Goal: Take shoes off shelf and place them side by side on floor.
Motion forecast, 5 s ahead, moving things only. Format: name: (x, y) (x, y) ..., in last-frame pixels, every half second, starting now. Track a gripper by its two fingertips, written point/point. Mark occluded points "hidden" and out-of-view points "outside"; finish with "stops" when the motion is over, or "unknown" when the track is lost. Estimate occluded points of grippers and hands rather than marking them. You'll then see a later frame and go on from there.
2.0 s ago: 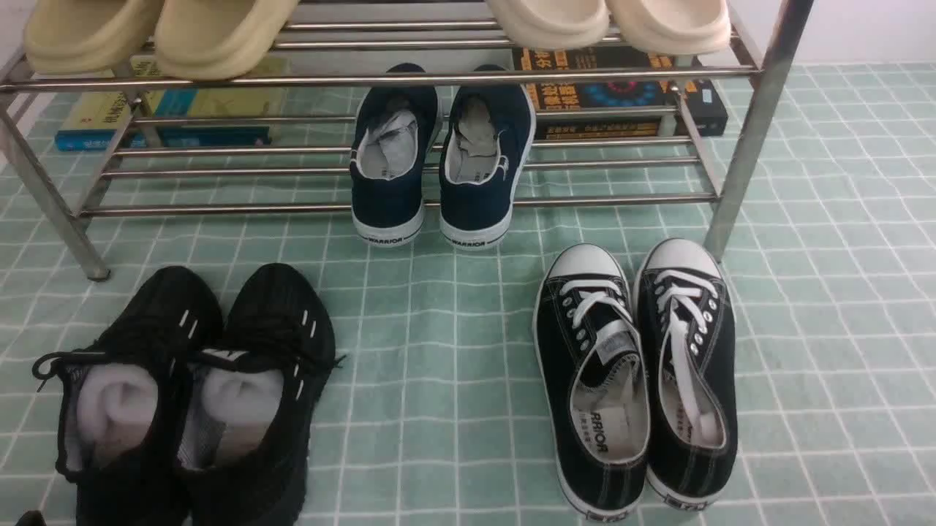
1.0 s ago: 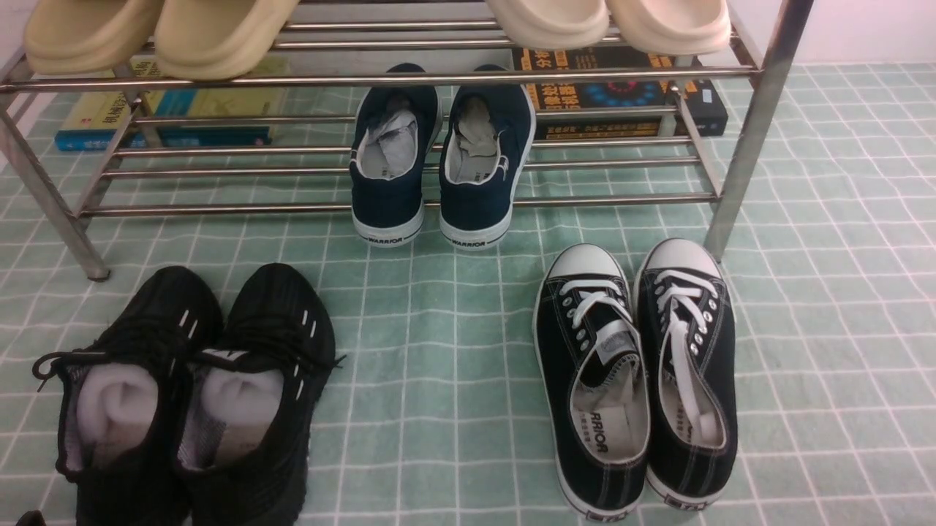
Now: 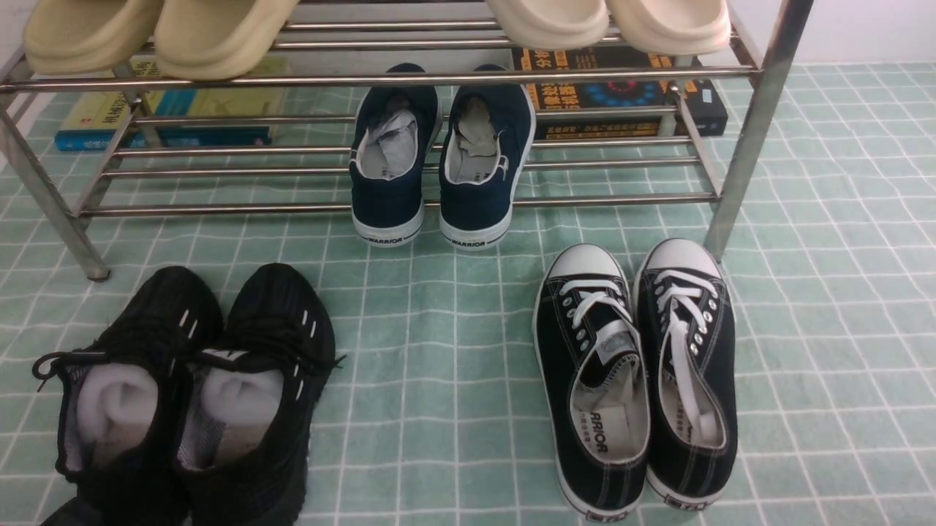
navy slip-on shoe: (393, 156) (393, 156) (393, 156) (393, 156) (393, 156) (393, 156) (393, 156) (393, 158) (390, 177) (328, 247) (364, 306)
robot's left gripper: outside/(69, 522) (46, 519)/(52, 493) outside (97, 325)/(106, 320) (295, 197)/(335, 178) (313, 168)/(350, 150) (340, 170)/(370, 157) (356, 169)/(361, 166) (348, 169)/(354, 166) (257, 248)/(265, 246) (337, 298)/(345, 295)

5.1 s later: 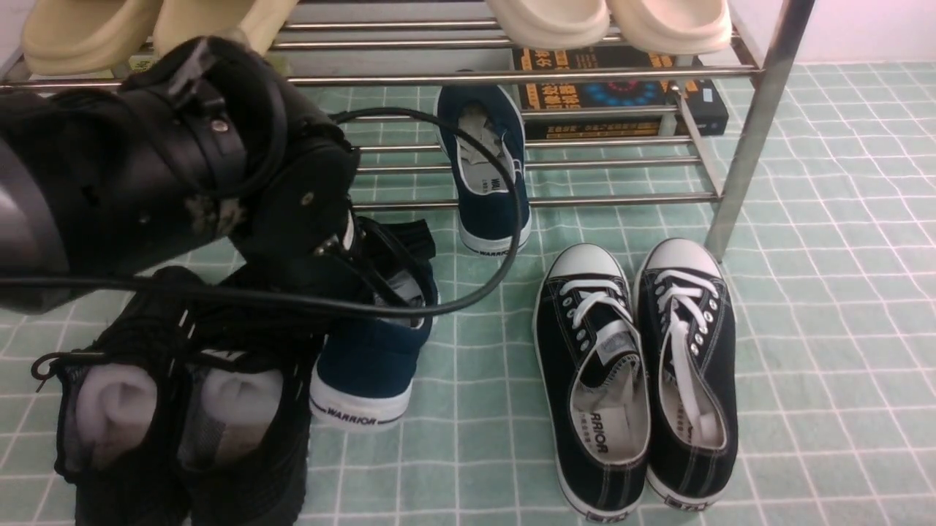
navy slip-on shoe: (373, 321) (379, 347) (380, 365) (378, 382) (376, 394) stops
navy slip-on shoe: (486, 164) (486, 164) (486, 164) (486, 164) (486, 164) (486, 164) (486, 164) (486, 164) (487, 166) (503, 196) (532, 222)
robot's left gripper: (335, 312)/(343, 309) (344, 345)/(352, 342) (303, 299)/(348, 295) (233, 133)/(237, 133) outside outside (30, 386)/(33, 385) (37, 382)/(46, 379) (36, 376)/(51, 372) (36, 369)/(54, 364) (32, 359)/(53, 354)
robot's right gripper: outside outside outside outside outside outside (580, 337)/(599, 332) (511, 177)/(544, 173) (488, 166)/(527, 165) (539, 186)/(545, 186) (580, 206)/(588, 206)

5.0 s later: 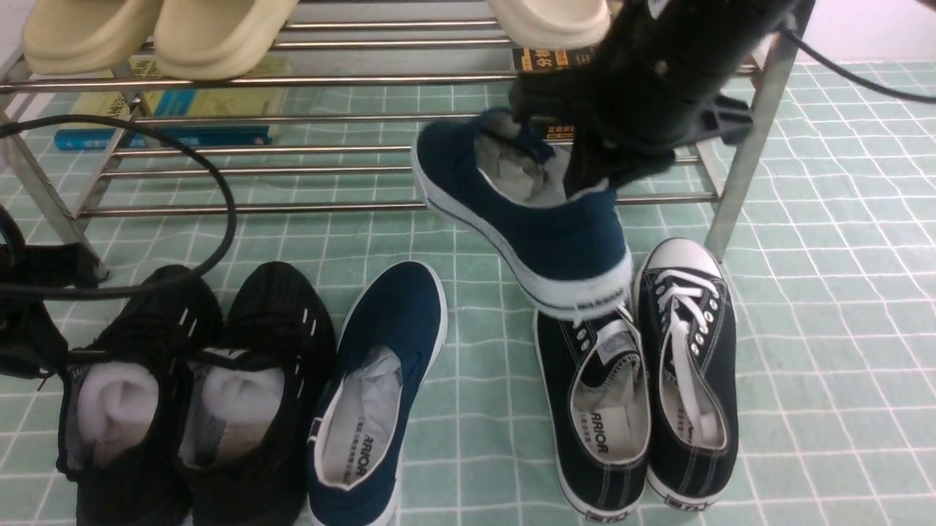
navy slip-on shoe: (529, 215) (565, 327) (500, 314) (487, 350) (480, 372) (481, 382) stops
robot's left gripper: (33, 359)/(54, 354) (26, 361)/(50, 355) (25, 365)/(49, 359) (21, 366)/(47, 360) (18, 367)/(47, 360) (15, 368)/(45, 361) (10, 371)/(44, 363) (11, 364)/(45, 356) (7, 363)/(7, 363) outside outside
robot's right gripper: (571, 189)/(579, 190) (598, 309)/(607, 310) (531, 303)/(538, 306) (503, 357)/(511, 359) (481, 377)/(491, 379) (483, 402)/(542, 402) (588, 215)/(596, 212) outside (878, 412)/(878, 411) (878, 412)/(880, 409) outside

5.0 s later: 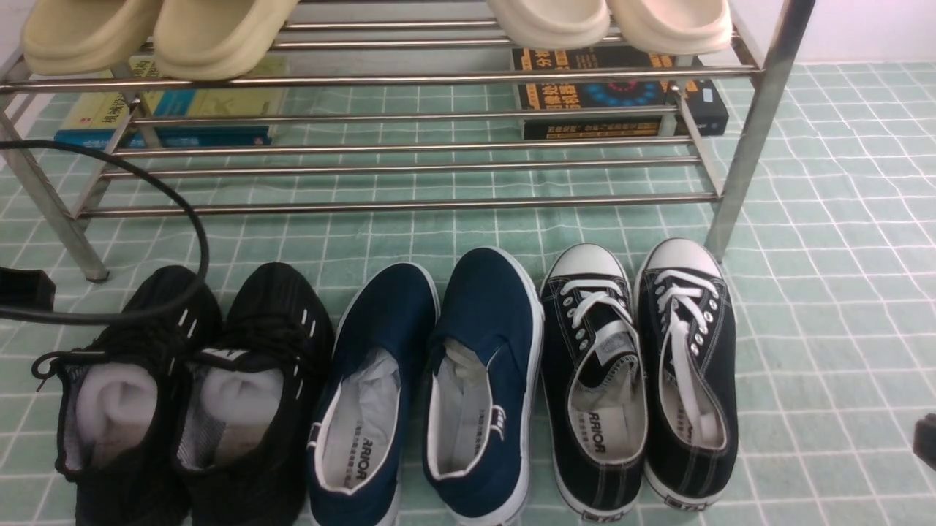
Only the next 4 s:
robot's right gripper: (925, 438)/(928, 436) outside outside outside outside stops

